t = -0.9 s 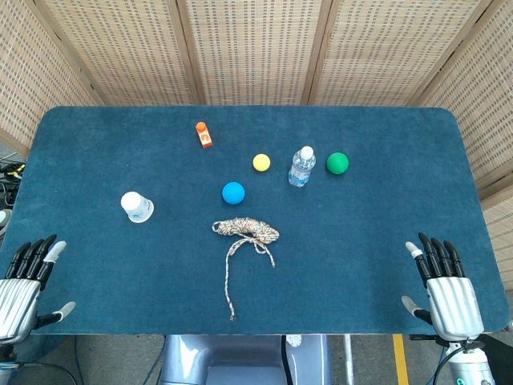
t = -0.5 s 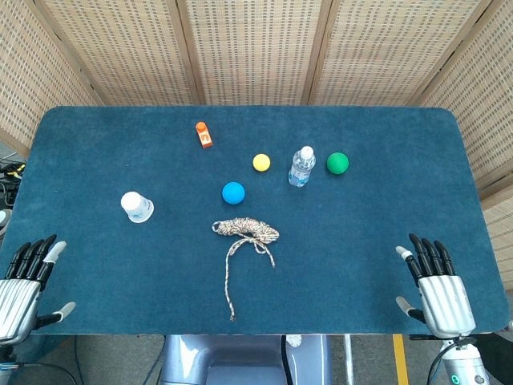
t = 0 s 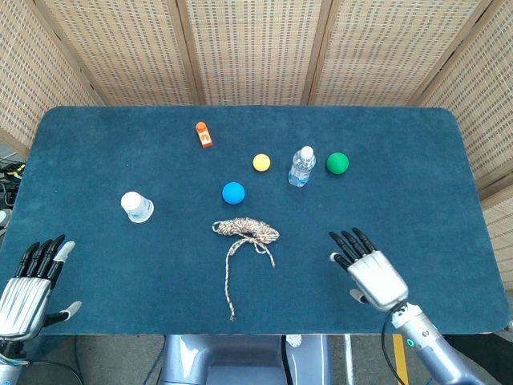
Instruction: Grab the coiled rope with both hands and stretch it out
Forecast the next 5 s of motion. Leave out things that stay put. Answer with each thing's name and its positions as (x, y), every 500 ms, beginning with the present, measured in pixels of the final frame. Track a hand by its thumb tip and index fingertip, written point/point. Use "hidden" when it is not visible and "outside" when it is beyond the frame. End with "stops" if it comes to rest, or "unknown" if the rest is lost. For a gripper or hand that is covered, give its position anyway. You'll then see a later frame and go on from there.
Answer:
left robot hand: (79, 303)/(73, 243) (84, 301)/(79, 241) (85, 300)/(81, 240) (87, 300)/(84, 241) (88, 300)/(86, 241) (89, 300)/(87, 241) (90, 300)/(88, 241) (92, 300)/(91, 241) (120, 294)/(131, 243) (173, 286)/(198, 257) (212, 287)/(227, 278)
right robot hand: (351, 292)/(332, 256) (283, 266)/(276, 261) (261, 261)/(252, 256) (256, 257)/(249, 252) (256, 257)/(249, 251) (258, 255)/(251, 250) (259, 254)/(253, 249) (259, 253)/(254, 249) (263, 253)/(257, 248) (269, 252)/(262, 248) (270, 251)/(264, 247)

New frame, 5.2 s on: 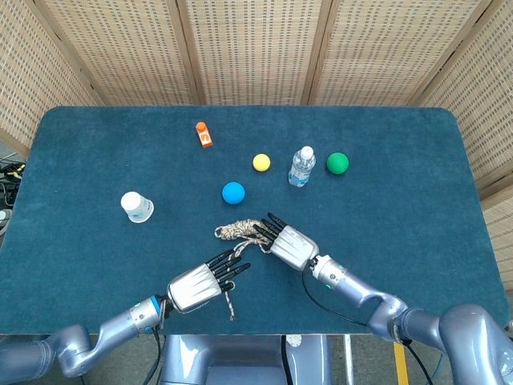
left robot hand: (224, 287)/(234, 285) (230, 289)/(239, 285) (232, 289)/(242, 286) (234, 290)/(244, 287) (235, 291)/(243, 289) (235, 291)/(242, 289) (233, 290)/(239, 287) (216, 278)/(223, 276) (178, 259)/(185, 254) (139, 243)/(145, 238) (125, 239)/(132, 234)
right robot hand: (271, 250)/(265, 246) (271, 249)/(265, 245) (270, 249)/(264, 245) (272, 249)/(265, 245) (272, 249)/(265, 245) (272, 249)/(265, 245) (272, 249)/(266, 245) (276, 248)/(270, 244) (290, 239)/(285, 235) (315, 231)/(311, 226) (328, 227)/(325, 221)

